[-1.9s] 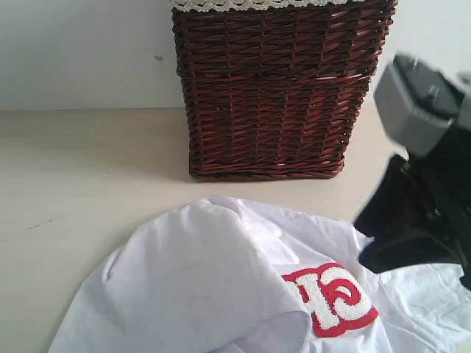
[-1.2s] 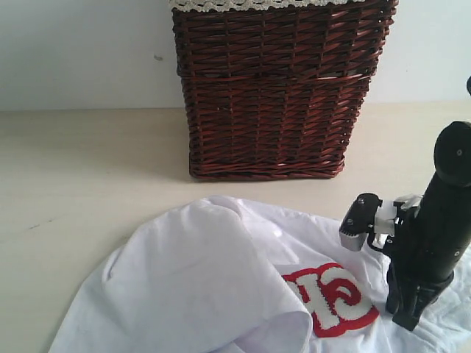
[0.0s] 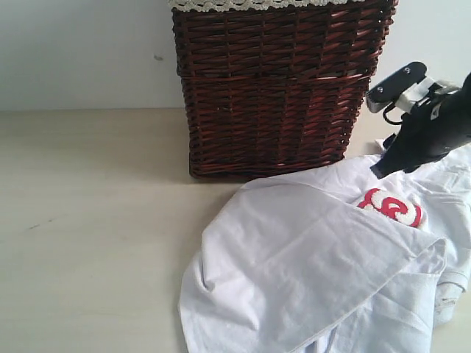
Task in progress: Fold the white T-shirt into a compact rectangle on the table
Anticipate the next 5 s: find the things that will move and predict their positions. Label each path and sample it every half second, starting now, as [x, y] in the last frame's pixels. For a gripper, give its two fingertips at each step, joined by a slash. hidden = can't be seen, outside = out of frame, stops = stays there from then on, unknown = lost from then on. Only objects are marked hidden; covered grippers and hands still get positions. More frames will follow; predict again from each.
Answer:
white T-shirt: [339, 261] [336, 263] [336, 263] [341, 264] [349, 268] [357, 271] [377, 267] [390, 265] stops
robot's right gripper: [382, 162]/[405, 147] [398, 323]/[398, 288] outside [389, 343]/[395, 339] outside outside outside outside [419, 216]/[439, 194] outside outside

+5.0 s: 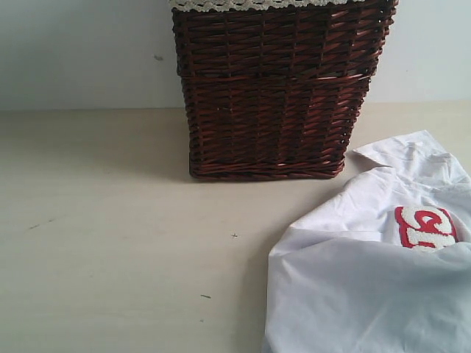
white T-shirt: [390, 265] [390, 265] [393, 262] [396, 259] stops
robot's left gripper: outside outside outside outside outside outside outside outside outside [18, 164]/[18, 163] [144, 228]/[144, 227]

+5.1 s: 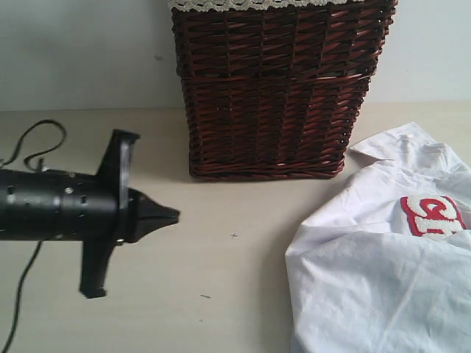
white T-shirt: [397, 257] [397, 257] [397, 257] [398, 258] [399, 258] [395, 254] [385, 248] [380, 247] [374, 245] [354, 257] [339, 268]
robot's left gripper: [182, 219]/[182, 218] [264, 225]/[264, 225] outside outside outside [302, 344]/[303, 341] [269, 271]/[272, 271] [219, 229]/[222, 230] [239, 267]/[241, 266] [136, 345]/[138, 342] outside

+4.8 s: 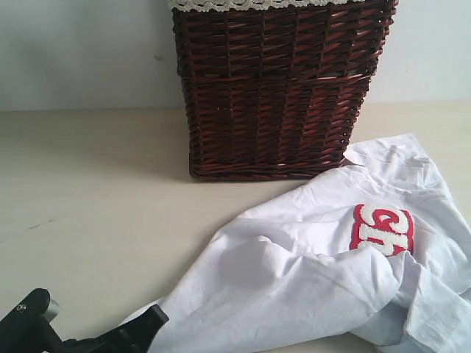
robot's left gripper: outside outside/[157, 340] [132, 204]/[154, 183] [131, 163]/[132, 162] [90, 245]/[90, 245] [222, 199]/[222, 198] [215, 166]/[216, 165] [217, 181]/[218, 181] [178, 163]/[179, 164] [176, 237]/[177, 237] [185, 234]/[186, 234]

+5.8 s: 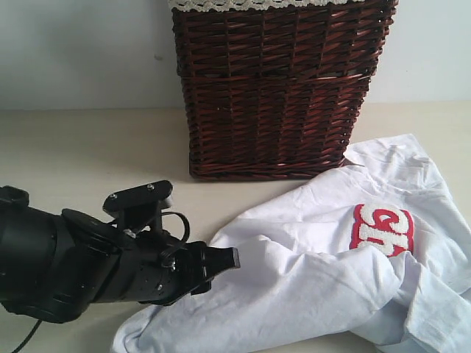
white T-shirt: [336, 268] [336, 267] [359, 263] [360, 260] [334, 258] [308, 257] [298, 265] [297, 271] stops
robot's left gripper: [182, 281]/[216, 275] [202, 276]/[204, 277] [278, 299]/[279, 301] outside outside [159, 186]/[161, 186] [202, 250]/[245, 266] [94, 157]/[156, 158] [40, 109]/[67, 101] [112, 126]/[112, 125] [152, 194]/[151, 194]

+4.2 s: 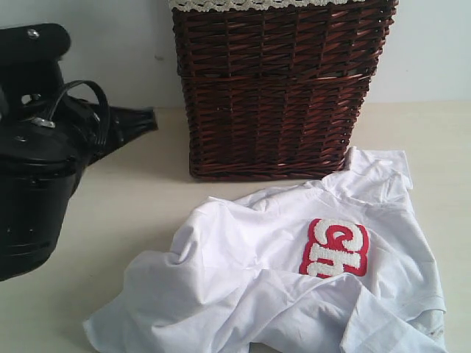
robot's left gripper: [88, 122]/[91, 122] [137, 168]/[138, 167] [175, 206]/[175, 205] [71, 101]/[71, 101] [26, 38]/[26, 38] [39, 103]/[40, 103] [123, 199]/[123, 200] [121, 257]/[121, 279] [139, 267]/[133, 317] [157, 226]/[156, 268] [147, 297]/[138, 324]

